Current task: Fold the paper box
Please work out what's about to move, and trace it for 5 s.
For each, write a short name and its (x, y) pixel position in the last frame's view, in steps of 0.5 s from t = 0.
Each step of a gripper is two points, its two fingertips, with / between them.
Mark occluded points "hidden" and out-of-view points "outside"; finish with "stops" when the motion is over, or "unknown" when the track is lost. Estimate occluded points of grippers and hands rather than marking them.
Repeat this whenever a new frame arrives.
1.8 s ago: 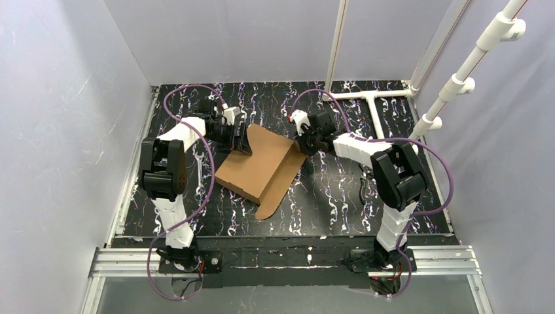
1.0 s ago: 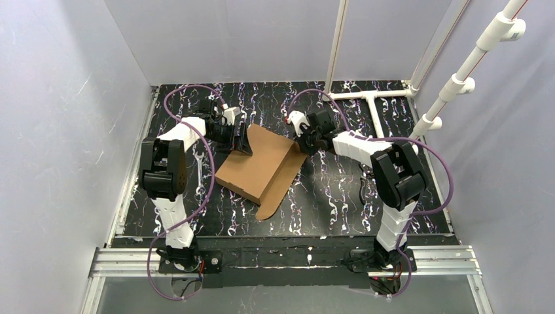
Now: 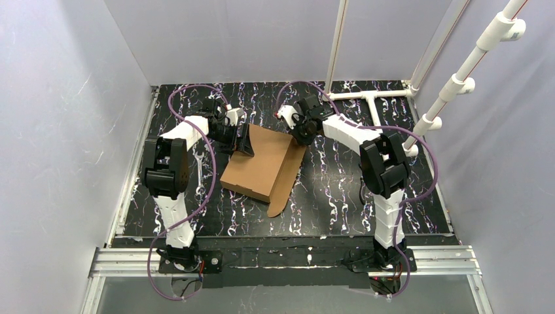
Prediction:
robot's left gripper: (238, 155)/(254, 155) (237, 149)/(255, 147) (228, 136)/(248, 133) (206, 143)/(222, 133) (217, 157)/(228, 146) (224, 170)/(240, 163) (227, 156)/(247, 156) (232, 148)/(251, 143) stops
robot's right gripper: (299, 144)/(299, 144) (296, 147)/(298, 142) (298, 155)/(305, 139) (323, 165)/(328, 148) (328, 177)/(329, 159) (324, 186)/(321, 165) (313, 167)/(319, 151) (303, 152)/(312, 144) (299, 146)/(306, 140) (300, 140)/(300, 140) (300, 144)/(300, 144)

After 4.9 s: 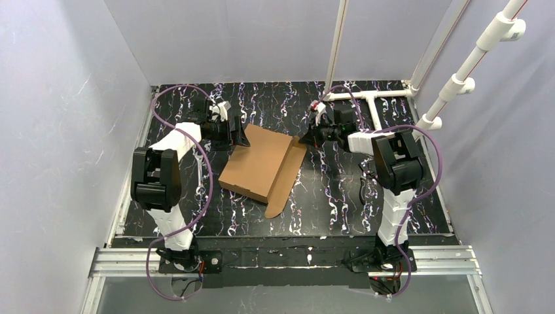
brown cardboard box: (263, 167) (259, 172) (258, 173) (257, 173) (256, 174) stops
robot's left gripper: (231, 149)/(249, 145) (231, 147)/(250, 143) (230, 138)/(252, 142) (247, 147)/(269, 153) (228, 136)/(248, 133) (232, 147)/(251, 145) (234, 148)/(251, 146) stops
robot's right gripper: (299, 140)/(299, 140) (298, 148)/(298, 148) (299, 148)/(299, 148) (299, 150)/(299, 150) (297, 153)/(297, 153) stops

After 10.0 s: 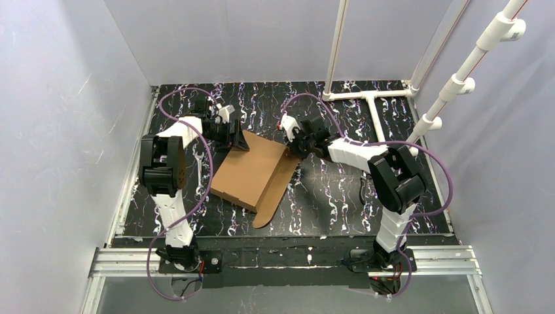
brown cardboard box: (254, 175) (255, 175) (255, 175) (255, 175) (255, 172) (257, 162) (258, 156) stops
robot's left gripper: (236, 153)/(249, 150) (236, 152)/(250, 149) (210, 134)/(229, 125) (204, 175)/(218, 166) (210, 178)/(215, 174) (225, 173)/(229, 169) (210, 167)/(224, 157) (245, 201)/(255, 193) (257, 204)/(268, 195) (266, 200)/(275, 191) (274, 201)/(283, 192)
robot's right gripper: (291, 152)/(291, 152) (291, 152)/(291, 151) (299, 155)/(308, 139) (305, 192)/(304, 177) (287, 177)/(287, 177) (278, 148)/(278, 148) (299, 175)/(306, 159) (291, 177)/(302, 174) (287, 172)/(293, 173) (285, 171)/(288, 174) (284, 176)/(286, 178)

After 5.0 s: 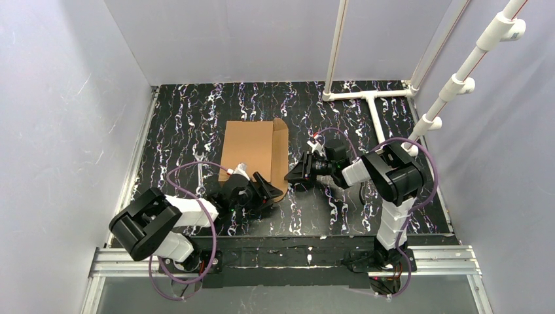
robot's left gripper: (273, 200)/(282, 192) (270, 200)/(281, 191) (261, 200)/(278, 203) (265, 186)/(281, 199) (266, 186)/(278, 198) (267, 191)/(271, 195) (269, 192)/(272, 194) (258, 194)/(268, 198) (247, 209)/(255, 206) stops
robot's right gripper: (285, 176)/(287, 178) (282, 175)/(285, 177) (281, 178)/(283, 180) (280, 179)/(282, 181) (280, 178)/(282, 180) (279, 177)/(281, 179) (285, 178)/(291, 176) (292, 188)/(296, 179) (288, 196)/(282, 180) (277, 198)/(270, 184) (275, 194)/(270, 184)

